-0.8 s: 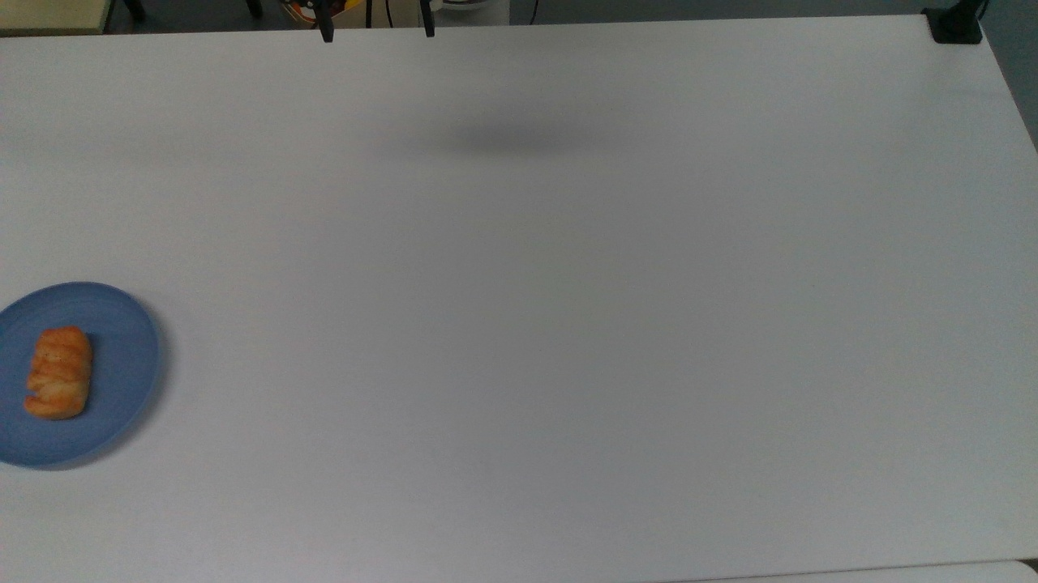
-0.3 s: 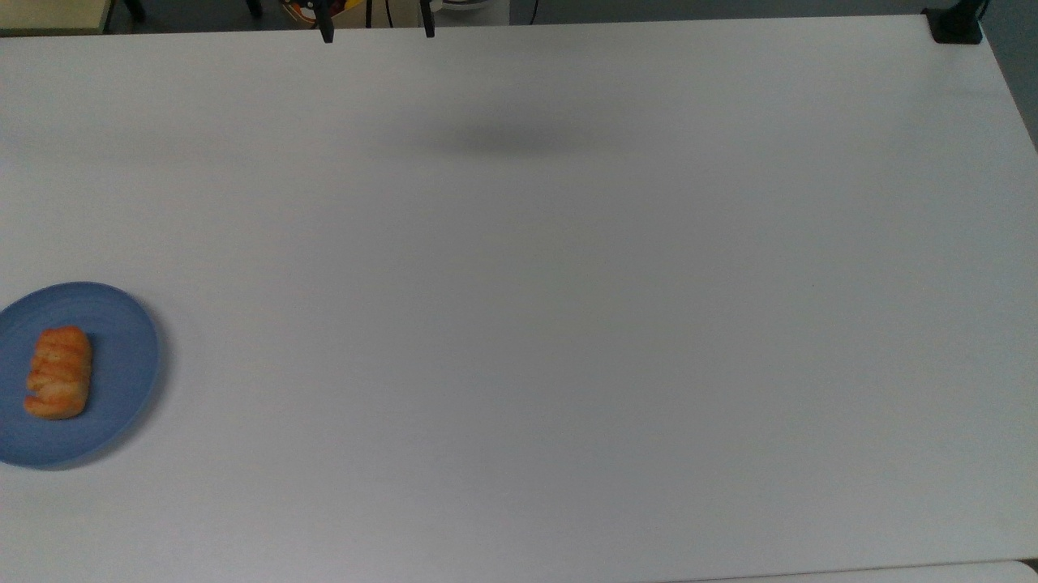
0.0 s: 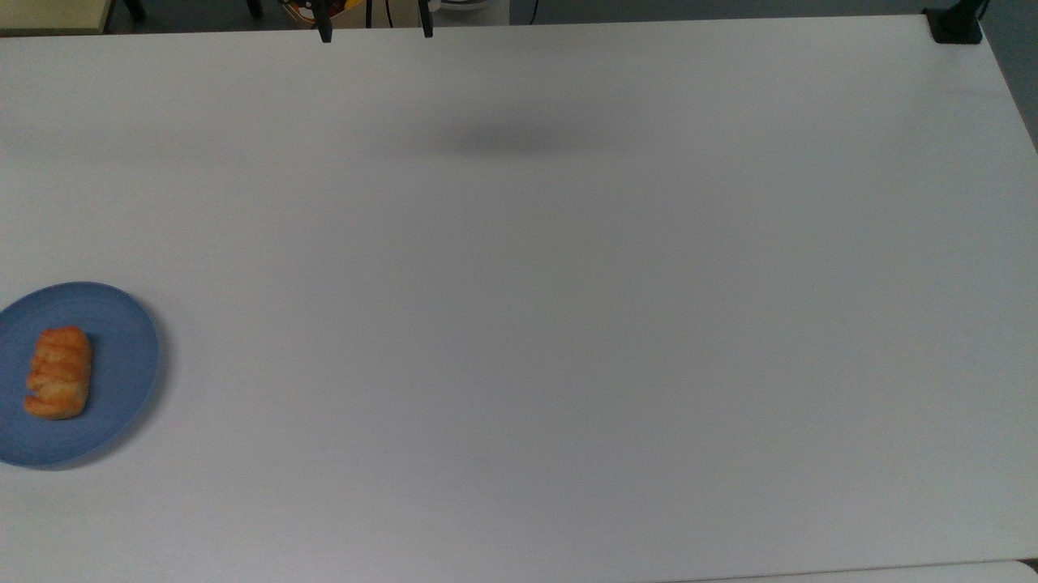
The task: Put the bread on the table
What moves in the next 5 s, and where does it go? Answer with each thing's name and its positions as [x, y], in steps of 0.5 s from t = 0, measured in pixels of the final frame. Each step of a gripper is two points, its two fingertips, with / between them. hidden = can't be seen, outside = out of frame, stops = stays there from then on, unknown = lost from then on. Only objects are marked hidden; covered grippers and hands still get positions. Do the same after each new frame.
golden-brown bread roll: [58, 372] [58, 372] [58, 372] [58, 372] [58, 372] [58, 373] [56, 374] [52, 371] [67, 355] [200, 330] [315, 327]
gripper: [332, 38]/[424, 34] [274, 62]/[364, 46] [176, 142]/[264, 135] [49, 228]/[137, 240] [8, 304]/[89, 326] [14, 352]/[88, 379] [30, 368]/[61, 380] [43, 375]/[51, 378] [42, 352]/[49, 355] [193, 324]/[201, 325] [328, 318]/[335, 319]

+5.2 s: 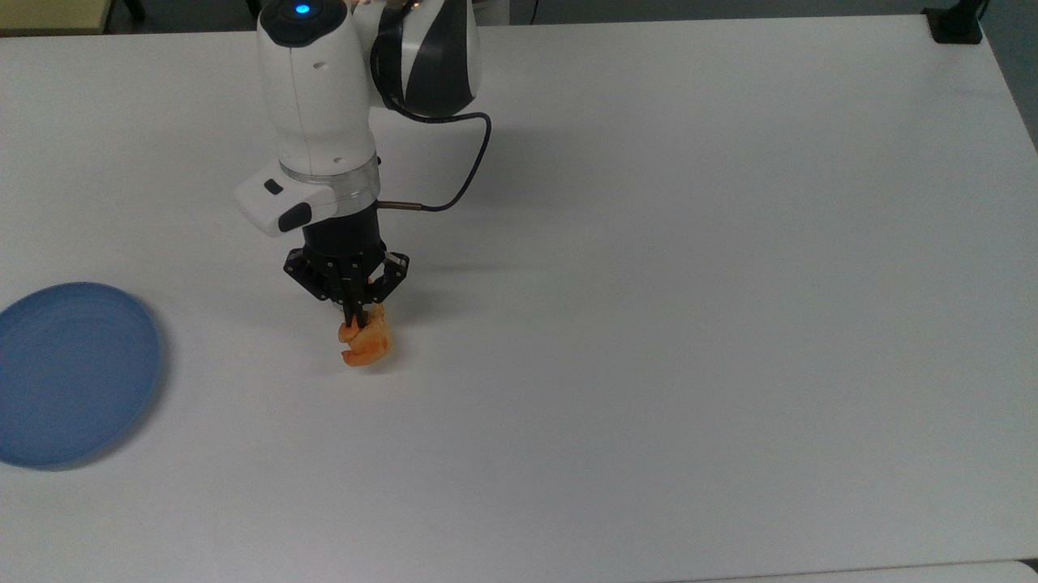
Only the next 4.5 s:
golden-brown bread roll: [365, 327] [397, 350] [439, 359] stops
gripper: [351, 323]/[358, 323] [387, 349]/[393, 349] [432, 359]/[439, 359] [419, 360]/[452, 362] [390, 329]/[465, 335] [360, 190]/[444, 203] [391, 10]/[478, 20] [417, 8]/[505, 16] [389, 54]/[479, 49] unknown

